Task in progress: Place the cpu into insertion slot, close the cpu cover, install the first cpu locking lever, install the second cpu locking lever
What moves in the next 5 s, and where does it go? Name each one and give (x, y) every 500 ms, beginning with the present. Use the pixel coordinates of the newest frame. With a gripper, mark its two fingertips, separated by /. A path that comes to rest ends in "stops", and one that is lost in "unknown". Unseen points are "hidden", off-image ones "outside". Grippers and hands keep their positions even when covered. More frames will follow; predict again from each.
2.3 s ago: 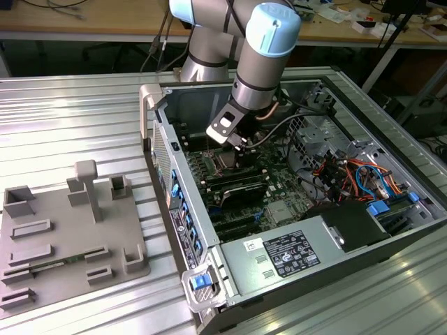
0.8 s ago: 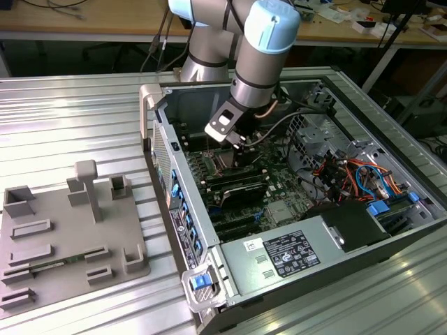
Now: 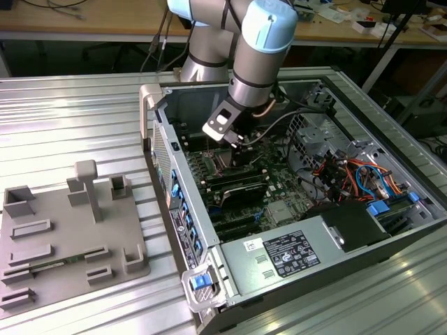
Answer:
gripper: (234, 166)/(225, 147) (234, 165)/(225, 146) (234, 164)/(226, 144) (235, 161)/(227, 143) (233, 158)/(228, 147) (231, 154)/(230, 152) (231, 153)/(231, 153) (231, 153)/(231, 152) (231, 153)/(231, 152) (231, 151)/(231, 151) (233, 148)/(233, 148)

